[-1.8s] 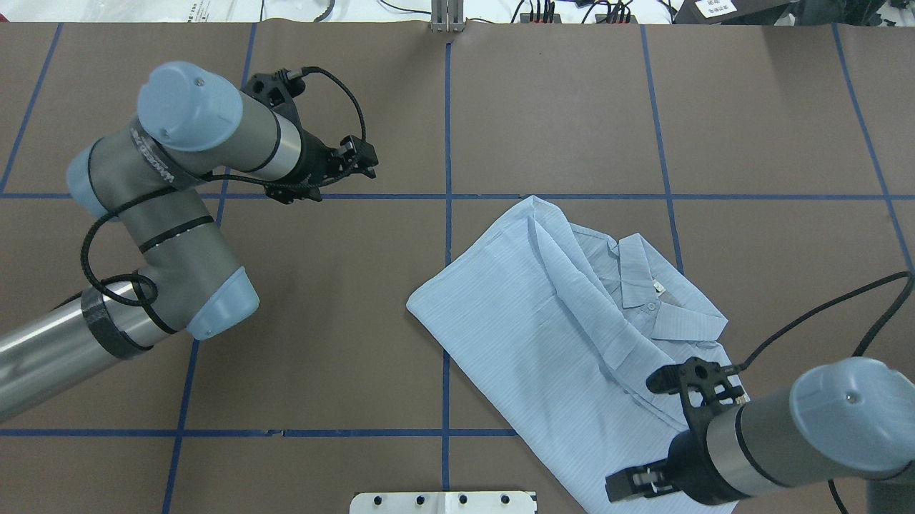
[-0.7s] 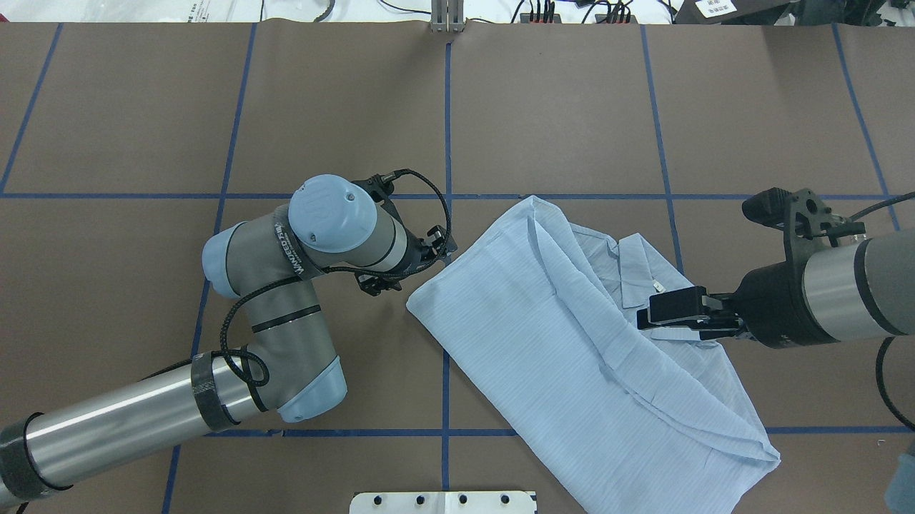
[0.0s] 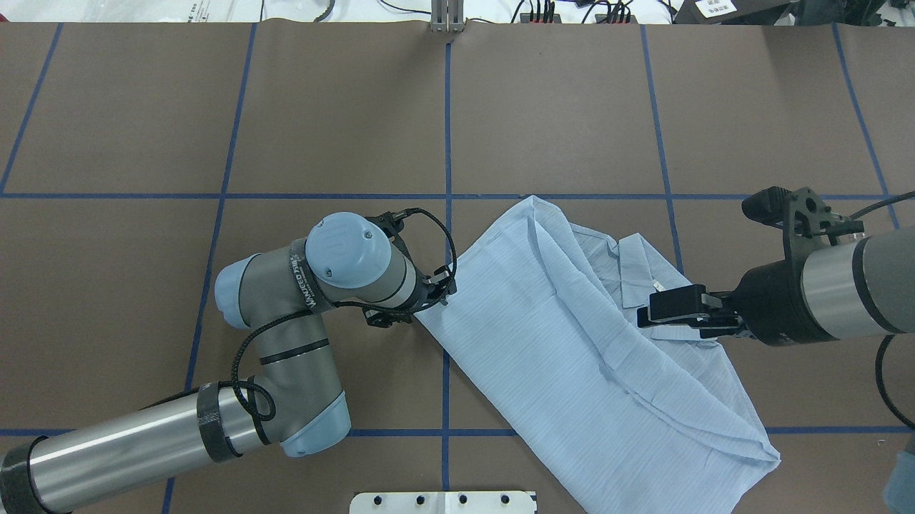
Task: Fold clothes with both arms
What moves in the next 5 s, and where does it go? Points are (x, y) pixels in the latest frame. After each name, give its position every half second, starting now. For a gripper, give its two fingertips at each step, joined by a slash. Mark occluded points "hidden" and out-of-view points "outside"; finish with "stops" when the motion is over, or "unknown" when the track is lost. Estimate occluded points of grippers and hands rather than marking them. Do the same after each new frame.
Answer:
light blue shirt: (593, 357) (593, 357) (593, 357) (593, 357) (593, 357) (593, 356) (592, 352) (566, 338) (496, 291) (462, 244) (462, 244)
robot's left gripper: (409, 317)/(444, 299) (431, 320)/(431, 320) (425, 318)/(426, 317) (401, 325)/(438, 307) (401, 325)/(438, 307) (416, 320)/(431, 313) (430, 308)/(430, 307) (401, 244)/(401, 243) (372, 153)/(372, 153) (374, 95)/(374, 94) (356, 88)/(384, 76)
robot's right gripper: (639, 319)/(697, 329) (641, 317)/(698, 327) (642, 313)/(700, 324) (643, 313)/(700, 323) (644, 313)/(701, 324) (644, 313)/(702, 324) (646, 313)/(703, 324) (648, 302)/(705, 313) (639, 284)/(695, 296) (620, 276)/(676, 288) (596, 273)/(652, 284)

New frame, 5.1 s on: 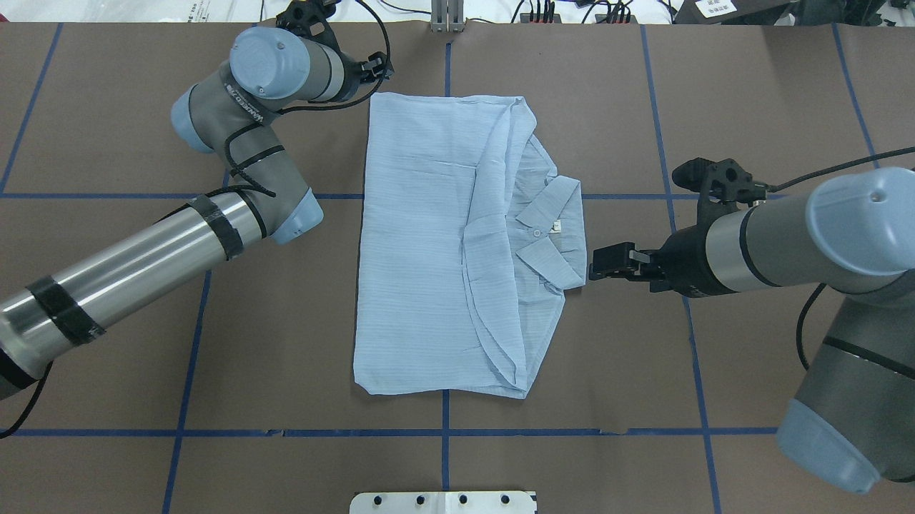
robot's left gripper: (351, 92)/(382, 79) (288, 130)/(335, 117) (257, 164)/(310, 153) (261, 179)/(314, 169) (263, 182)/(316, 172) (278, 201)/(330, 190) (292, 215)/(344, 204) (305, 221)/(357, 209) stops
robot's right gripper: (591, 273)/(647, 284) (529, 290)/(588, 295) (488, 326)/(543, 317) (478, 350)/(531, 335) (476, 358)/(528, 342) (489, 353)/(540, 336) (533, 340)/(584, 324) (605, 345)/(658, 329) (551, 298)/(604, 284) (493, 265)/(544, 250) (482, 253)/(530, 238)

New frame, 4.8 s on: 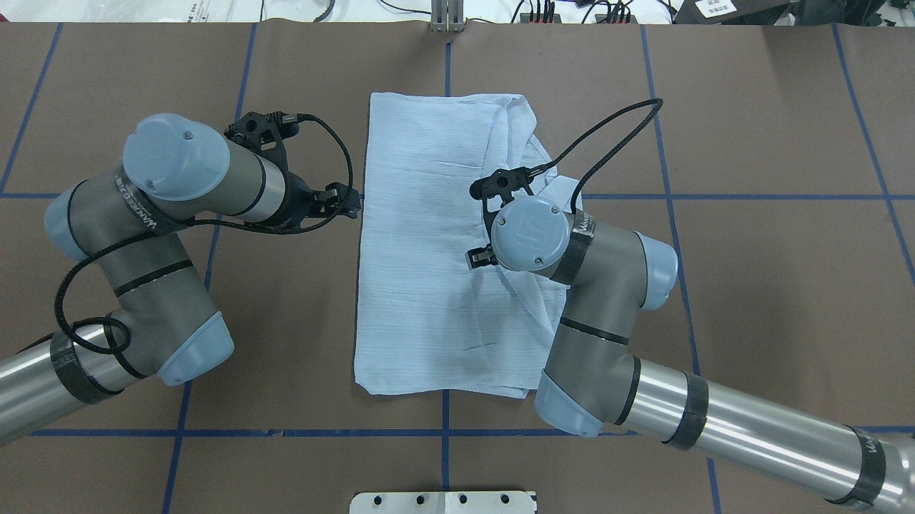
robot's left gripper: (302, 224)/(353, 213) (305, 224)/(355, 212) (310, 222)/(360, 210) (314, 221)/(364, 209) (323, 218)/(374, 205) (330, 220)/(380, 205) (342, 247)/(394, 231) stops
robot's right gripper: (487, 258)/(536, 243) (484, 252)/(532, 236) (492, 252)/(539, 236) (517, 241)/(564, 225) (593, 217)/(641, 198) (597, 216)/(647, 198) (564, 237)/(617, 226) (522, 202)/(571, 192) (511, 178)/(557, 167) (509, 173)/(555, 162) (551, 153)/(596, 137)

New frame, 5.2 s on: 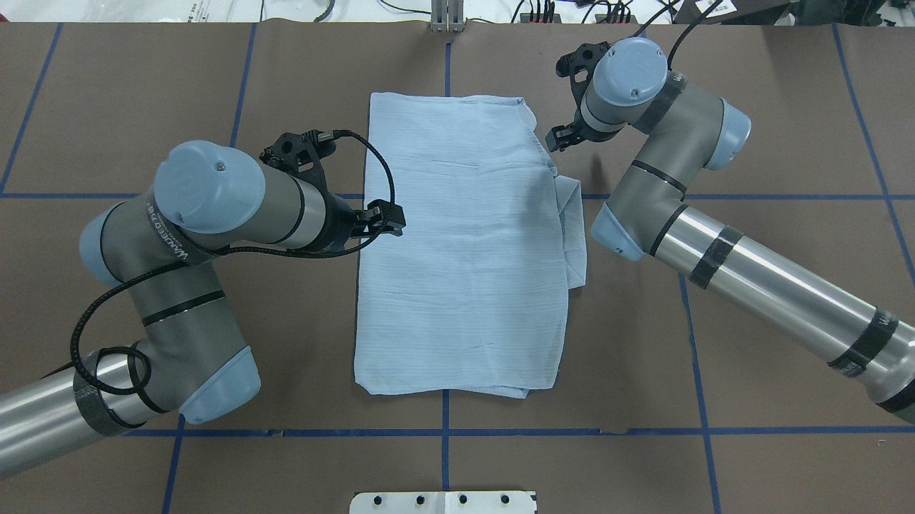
robot's left gripper: (345, 245)/(398, 229) (345, 250)/(397, 234) (348, 324)/(400, 304) (346, 387)/(398, 367) (345, 380)/(390, 362) (348, 370)/(383, 357) (352, 371)/(386, 358) (355, 372)/(388, 360) (371, 367)/(375, 366) (380, 364)/(380, 364) (381, 362)/(381, 362)
robot's right gripper: (561, 148)/(606, 132) (554, 158)/(599, 144) (563, 222)/(612, 217) (559, 274)/(614, 274) (557, 280)/(613, 280) (558, 280)/(614, 281) (559, 280)/(614, 280) (559, 279)/(614, 280) (560, 279)/(615, 280) (544, 295)/(600, 304) (519, 337)/(571, 363)

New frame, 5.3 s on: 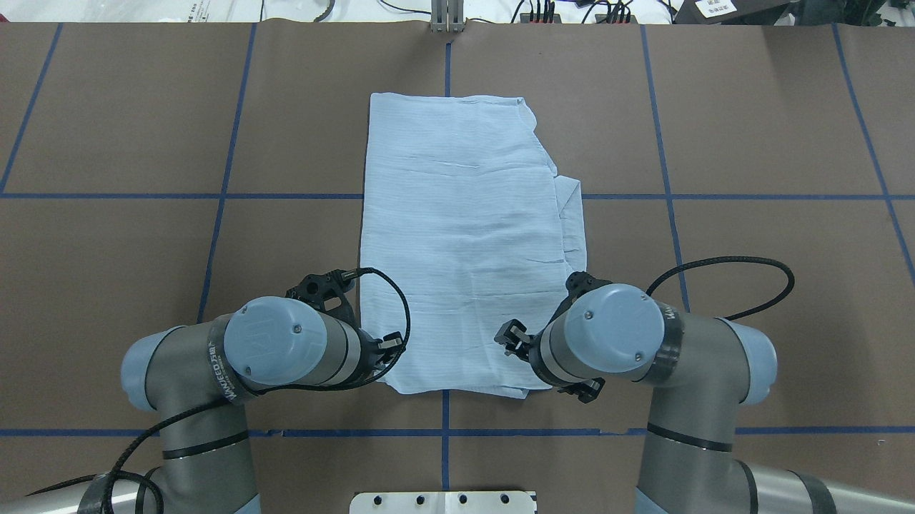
light blue shirt: (463, 246) (463, 246) (463, 246) (463, 246) (464, 247) (464, 248) (464, 266) (461, 313) (459, 351) (460, 330) (460, 309)
robot's left gripper: (380, 362)/(380, 362) (379, 362)/(380, 362) (380, 363)/(380, 363) (378, 363)/(379, 363) (377, 364)/(377, 364) (376, 363)/(377, 363) (378, 366)/(378, 366) (369, 420)/(369, 420) (367, 486)/(367, 486) (362, 434)/(363, 434) (354, 322)/(355, 322)
robot's right gripper: (508, 354)/(556, 388) (494, 361)/(538, 398) (490, 369)/(534, 405) (493, 376)/(534, 410) (500, 384)/(520, 400) (510, 388)/(510, 389) (508, 386)/(509, 386) (507, 424)/(508, 424) (498, 482)/(499, 483) (498, 402)/(499, 402) (492, 329)/(493, 330)

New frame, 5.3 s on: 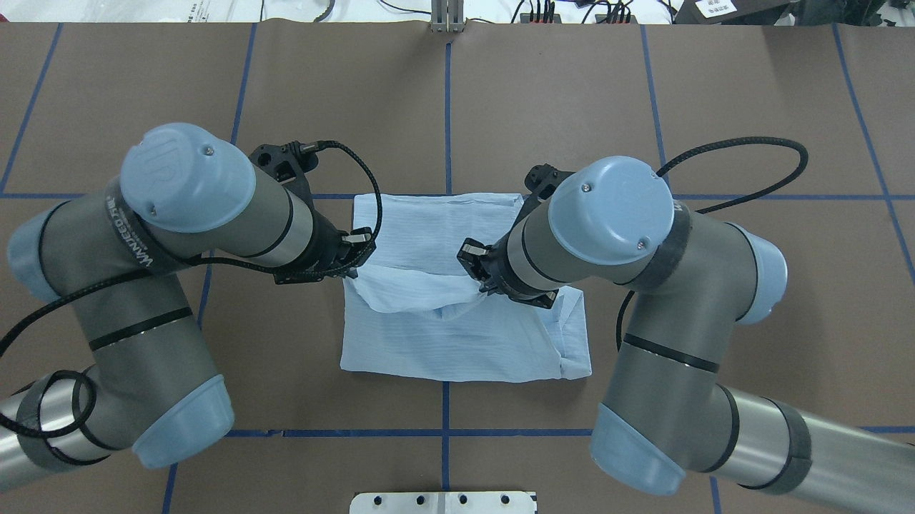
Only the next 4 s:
light blue shirt: (460, 294) (457, 284) (456, 278) (456, 274) stops
robot's left gripper: (352, 272)/(352, 272) (358, 226)/(358, 226) (359, 210)/(360, 210) (360, 210)/(360, 210) (336, 198)/(363, 187) (287, 171)/(338, 152) (188, 137)/(243, 130) (24, 99)/(86, 107) outside
robot's right gripper: (486, 289)/(486, 289) (475, 237)/(476, 238) (474, 205)/(475, 205) (469, 201)/(470, 201) (463, 198)/(496, 216) (469, 180)/(518, 202) (590, 124)/(642, 136) (743, 118)/(795, 118) (882, 141)/outside

